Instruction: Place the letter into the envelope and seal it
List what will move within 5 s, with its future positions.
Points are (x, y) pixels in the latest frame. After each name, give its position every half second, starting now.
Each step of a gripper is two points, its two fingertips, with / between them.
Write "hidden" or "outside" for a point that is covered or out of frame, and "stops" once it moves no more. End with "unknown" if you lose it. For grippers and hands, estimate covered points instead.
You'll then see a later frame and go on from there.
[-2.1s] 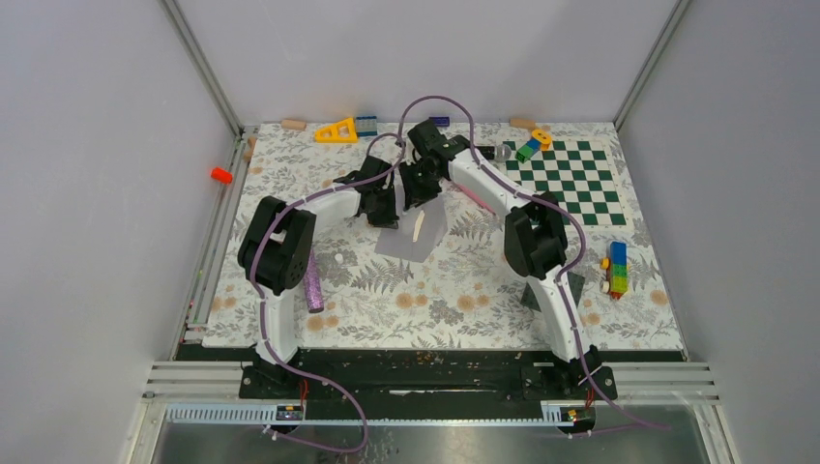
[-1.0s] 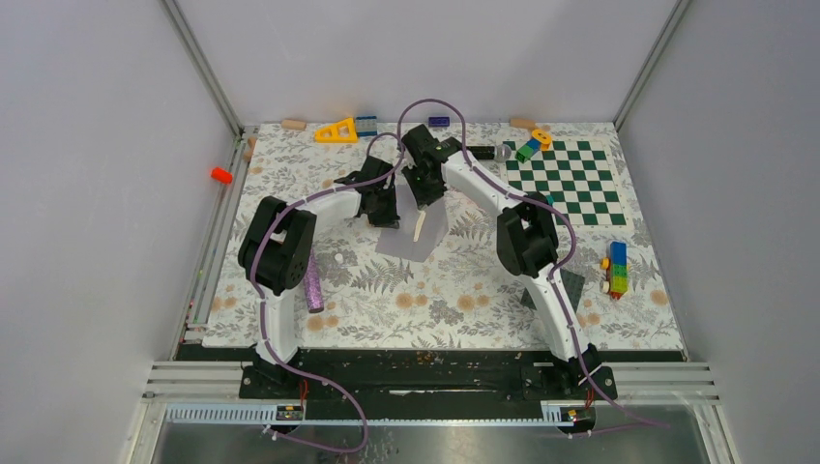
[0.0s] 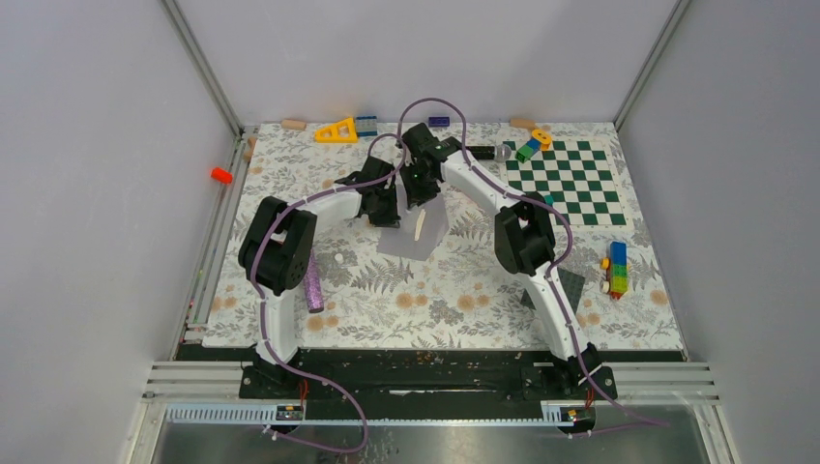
green and white glue stick: hidden hidden (411, 188) hidden hidden (429, 197) (422, 192) hidden hidden hidden (428, 205)
robot's right gripper: (411, 206)/(417, 204) (421, 200)/(427, 198) (418, 193)/(423, 191) (409, 207)/(414, 205) (417, 207)/(423, 205) (429, 200)/(434, 197) (415, 189)/(421, 187) (408, 212)/(413, 210) (412, 214)/(417, 212) (419, 210)/(424, 207) (425, 204)/(431, 201)

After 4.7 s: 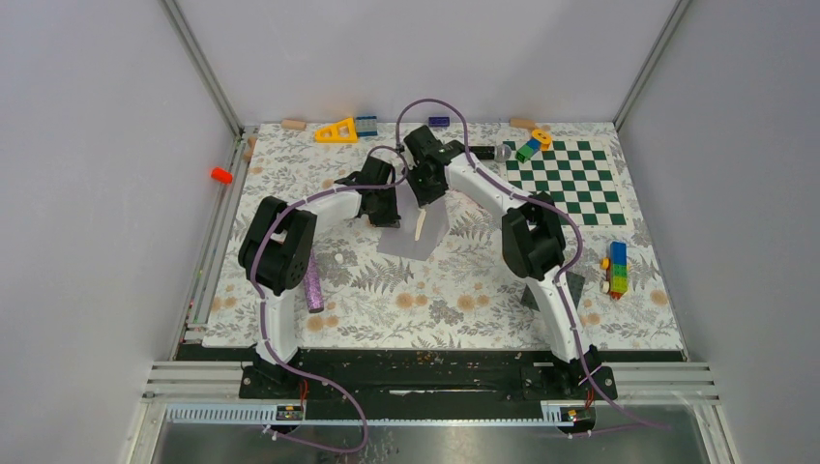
green and white glue stick: hidden (428, 205) (414, 216) hidden (414, 213) (415, 214) (416, 215) (417, 217) (417, 221) (416, 226) hidden
robot's right gripper: (422, 205)/(428, 202) (427, 206)/(433, 205) (409, 219)/(414, 219) (414, 216)/(419, 215) (419, 211)/(425, 210) (412, 216)/(417, 214) (414, 225)/(420, 224) (417, 218)/(422, 216) (416, 217)/(422, 215) (419, 224)/(424, 222) (429, 209)/(435, 206)

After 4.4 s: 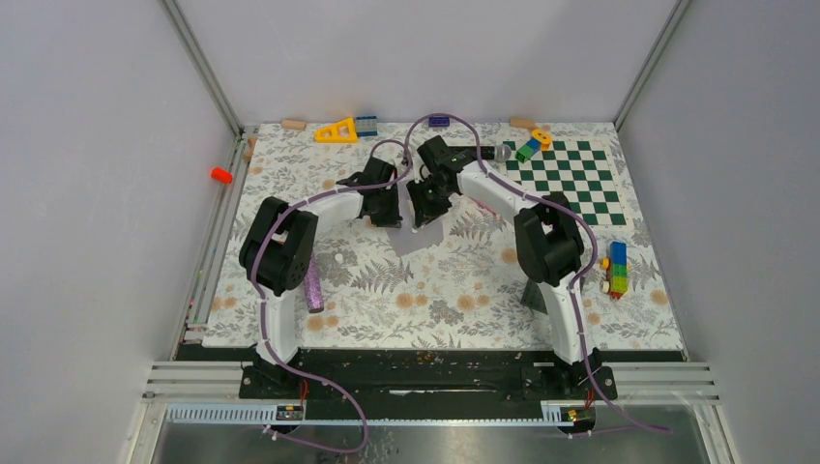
green and white glue stick: (416, 226) hidden hidden hidden hidden hidden (447, 205) stops
robot's right gripper: (418, 225)/(424, 223) (428, 213)/(433, 211) (428, 192)/(434, 189) (432, 201)/(437, 198) (439, 203)/(444, 200) (444, 208)/(449, 204) (446, 206)/(451, 202) (430, 188)/(435, 186) (435, 204)/(440, 202) (445, 212)/(450, 209) (450, 210)/(455, 207)

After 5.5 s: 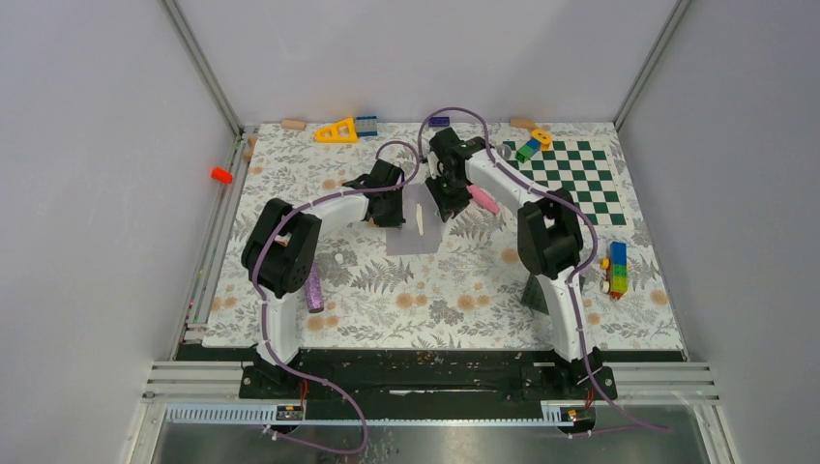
robot's right gripper: (445, 220)/(451, 217) (449, 222)/(455, 220) (458, 219)/(463, 216) (446, 218)/(451, 215) (448, 234)/(453, 231) (455, 225)/(460, 222) (448, 224)/(453, 220) (451, 238)/(455, 234) (452, 221)/(457, 217) (476, 206)/(482, 203) (484, 229)/(490, 226)

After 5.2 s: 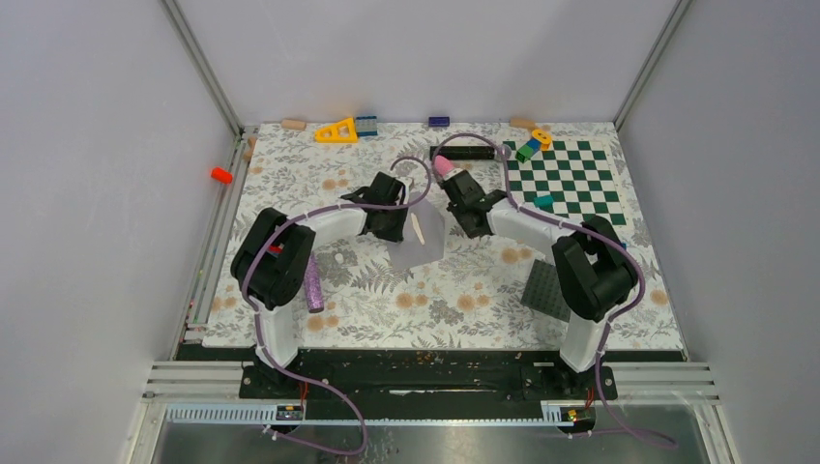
robot's left gripper: (401, 240)/(401, 240) (398, 241)/(398, 241) (397, 241)/(398, 241) (397, 241)/(397, 241) (396, 241)/(397, 241) (396, 233)/(396, 233) (384, 233)/(384, 233) stops
robot's right gripper: (477, 227)/(483, 224) (486, 224)/(491, 220) (485, 232)/(489, 227) (473, 244)/(491, 222) (477, 232)/(502, 217) (436, 223)/(457, 220) (427, 209)/(447, 212) (422, 204)/(441, 209) (424, 207)/(445, 212) (421, 211)/(441, 217) (422, 213)/(441, 220)

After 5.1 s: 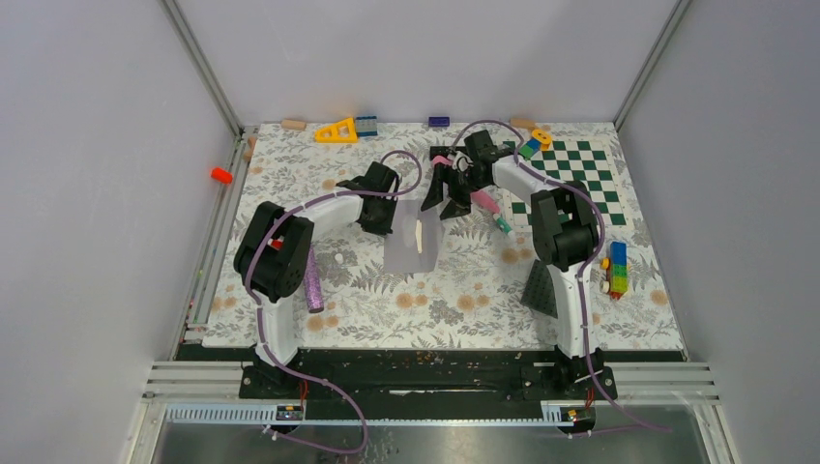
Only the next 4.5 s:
robot's right gripper: (422, 210)/(439, 218) (417, 208)/(432, 218) (415, 208)/(429, 218) (409, 216)/(413, 219) (414, 213)/(419, 216) (455, 211)/(461, 212) (451, 232)/(455, 232) (443, 231)/(448, 231) (426, 229)/(430, 230) (414, 229)/(416, 229)

